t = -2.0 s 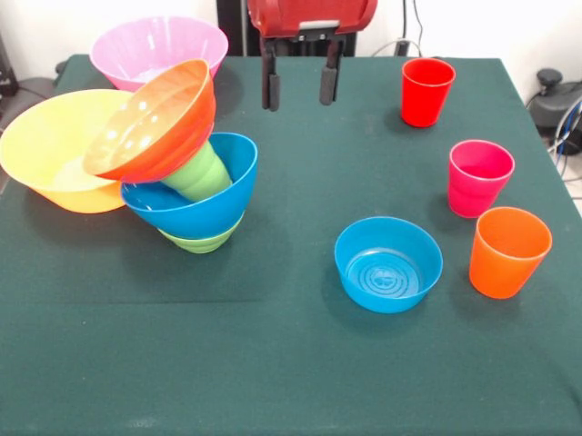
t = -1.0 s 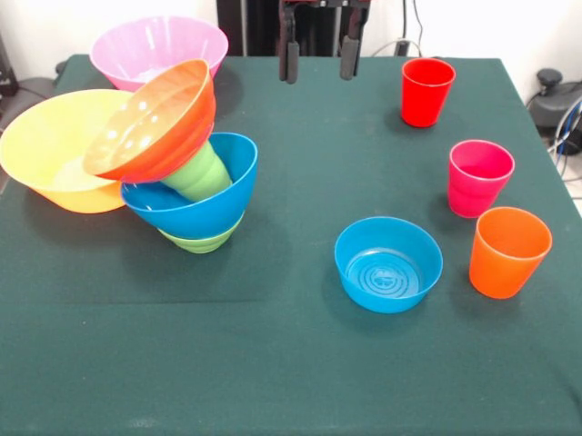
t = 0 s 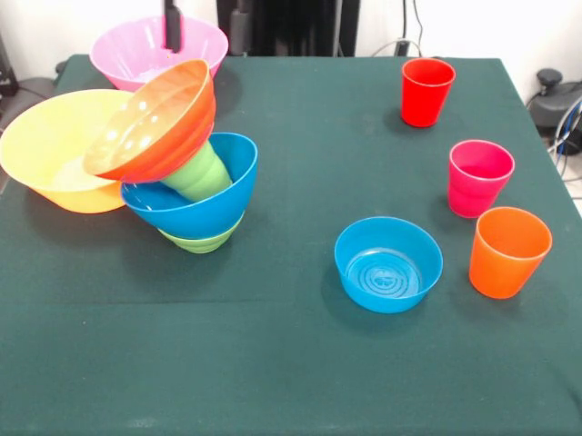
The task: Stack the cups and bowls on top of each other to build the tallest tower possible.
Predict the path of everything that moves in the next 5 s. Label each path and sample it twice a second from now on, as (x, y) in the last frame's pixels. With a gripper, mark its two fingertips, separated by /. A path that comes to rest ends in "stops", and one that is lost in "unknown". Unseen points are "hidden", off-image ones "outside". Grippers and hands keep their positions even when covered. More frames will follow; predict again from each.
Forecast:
shallow orange bowl: (153, 124) (153, 124) (153, 124) (153, 124) (153, 124) (153, 124) (153, 124) (153, 124) (153, 124) (150, 120) (129, 144)
gripper: (231, 50)/(182, 48) (201, 46)/(152, 44) (212, 48)/(163, 46) (218, 56)/(170, 55) (227, 74)/(182, 75) (230, 80)/(185, 81) (226, 80)/(181, 81) (211, 80)/(166, 80) (223, 98)/(179, 100) (239, 120)/(197, 123) (247, 134)/(206, 137)

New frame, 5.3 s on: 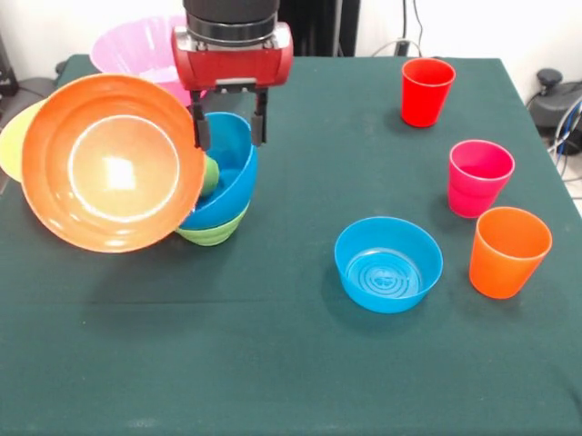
shallow orange bowl: (114, 163) (133, 186) (166, 200) (171, 199) (158, 197) (140, 235) (122, 278) stops
deep blue bowl: (194, 171) (195, 160) (202, 146) (202, 145) (202, 146) (201, 149) stops
small green bowl: (207, 212) (208, 206) hidden hidden (208, 193) stops
gripper: (254, 142)/(214, 145) (268, 143)/(229, 146) (279, 139)/(241, 141) (276, 131)/(238, 133) (251, 127)/(212, 126) (223, 106)/(182, 102) (213, 84)/(169, 77) (192, 109)/(148, 104) (198, 138)/(157, 138) (264, 150)/(226, 156) (297, 145)/(260, 154)

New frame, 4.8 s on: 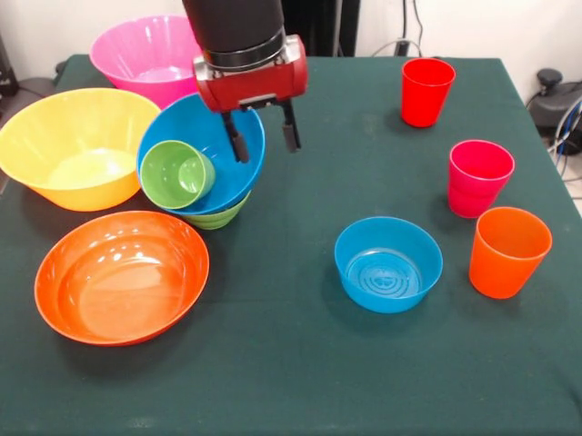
green cup: (177, 174) (177, 174) (177, 174) (177, 174) (173, 178) (170, 176) (171, 169) (184, 157) (176, 164) (186, 166) (187, 166)
deep blue bowl: (201, 153) (201, 153) (201, 153) (200, 153) (196, 157) (194, 161) (195, 163) (202, 164) stops
gripper: (288, 151)/(251, 159) (294, 138)/(259, 147) (278, 137)/(244, 145) (270, 138)/(235, 146) (264, 142)/(228, 150) (253, 149)/(216, 156) (252, 148)/(215, 154) (249, 147)/(211, 154) (248, 168)/(212, 175) (256, 172)/(221, 180) (257, 173)/(222, 180)

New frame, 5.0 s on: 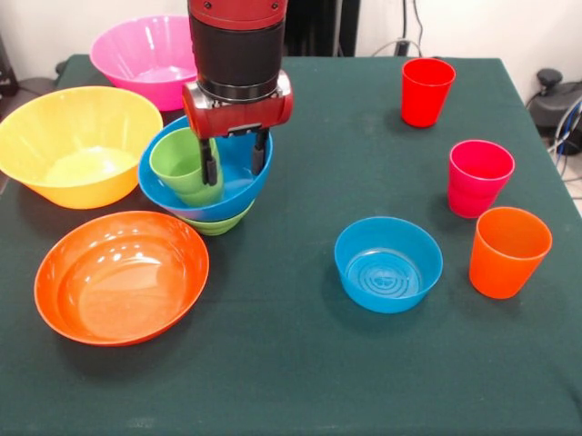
gripper: (257, 173)/(223, 180) (261, 175)/(226, 183) (263, 179)/(229, 187) (256, 181)/(223, 188) (245, 180)/(211, 186) (238, 181)/(204, 187) (218, 188)/(183, 193) (214, 205)/(180, 209) (210, 203)/(177, 207) (196, 198)/(163, 201) (184, 190)/(149, 192)

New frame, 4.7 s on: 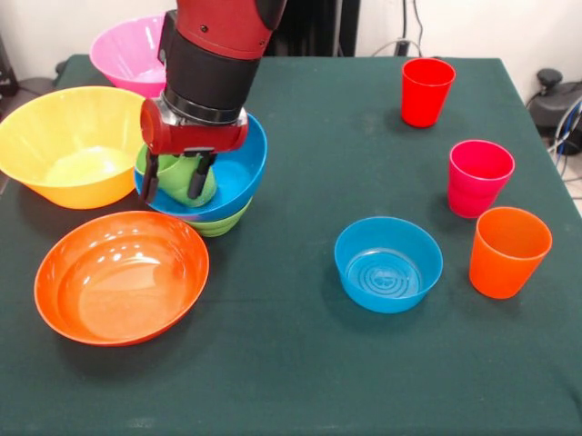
gripper: (192, 196)/(159, 199) (180, 185)/(143, 186) (167, 170)/(127, 167) (186, 158)/(143, 156) (213, 140)/(171, 140) (246, 133)/(205, 135) (269, 132)/(230, 137) (286, 132)/(248, 139) (289, 133)/(252, 140) (299, 135)/(262, 143) (308, 138)/(274, 147)

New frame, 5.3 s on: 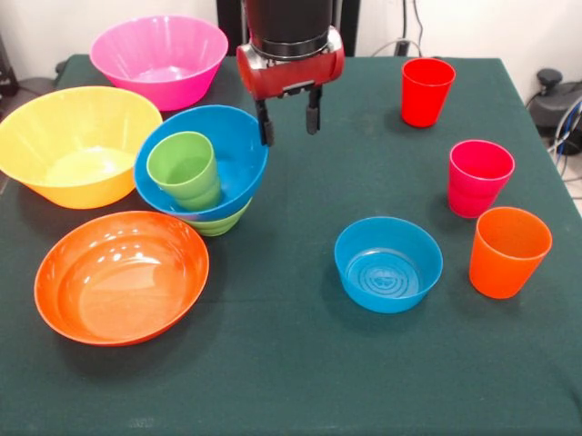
green cup: (184, 171) (191, 165) (198, 162) (181, 166) (174, 171) (182, 169) stops
deep blue bowl: (201, 163) (203, 167) (205, 169) (193, 168) (188, 165) (198, 164) stops
gripper: (312, 131)/(279, 140) (309, 125)/(280, 134) (307, 133)/(278, 143) (301, 132)/(271, 141) (285, 106)/(253, 113) (276, 89)/(242, 95) (273, 89)/(239, 95) (227, 88)/(190, 92) (175, 117)/(134, 119) (144, 163)/(98, 165) (131, 186)/(82, 188)

